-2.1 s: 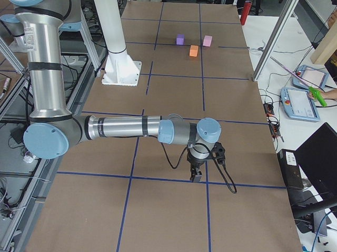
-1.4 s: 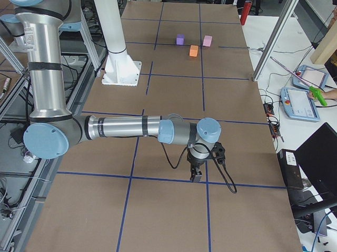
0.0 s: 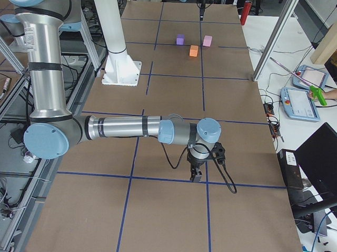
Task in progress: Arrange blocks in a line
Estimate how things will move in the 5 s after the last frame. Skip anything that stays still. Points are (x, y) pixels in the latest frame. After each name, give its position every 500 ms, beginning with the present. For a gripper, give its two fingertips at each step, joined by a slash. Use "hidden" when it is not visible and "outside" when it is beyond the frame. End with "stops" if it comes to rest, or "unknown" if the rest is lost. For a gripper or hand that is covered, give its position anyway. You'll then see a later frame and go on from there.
orange block: (194, 51) (194, 51) (194, 51) (194, 51) (194, 51) (194, 51) (194, 51) (195, 48) (197, 42) (198, 35) (197, 23)
robot's left gripper: (200, 18)/(199, 23) (197, 31)/(195, 35) (194, 38)/(192, 44) (194, 42)/(192, 47) (193, 44)/(192, 50) (194, 46)/(193, 51) (192, 48)/(191, 54) (192, 50)/(191, 55) (194, 49)/(193, 53) (197, 32)/(197, 35) (196, 21)/(195, 25)

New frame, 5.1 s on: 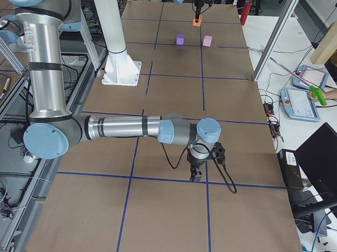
orange block: (197, 20) (196, 28) (194, 35) (193, 38) stops
robot's left gripper: (195, 21)/(195, 25) (196, 28)/(196, 31) (192, 36)/(192, 39) (191, 38)/(190, 41) (191, 39)/(190, 42) (192, 37)/(191, 42) (194, 35)/(193, 40) (201, 22)/(200, 27) (201, 4)/(199, 8) outside outside/(188, 2)

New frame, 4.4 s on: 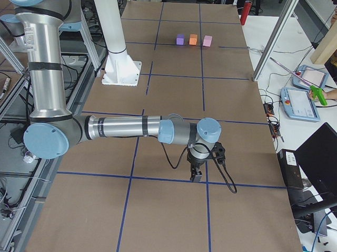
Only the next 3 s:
robot's left gripper: outside/(194, 0) outside/(188, 2) outside/(187, 2) stops

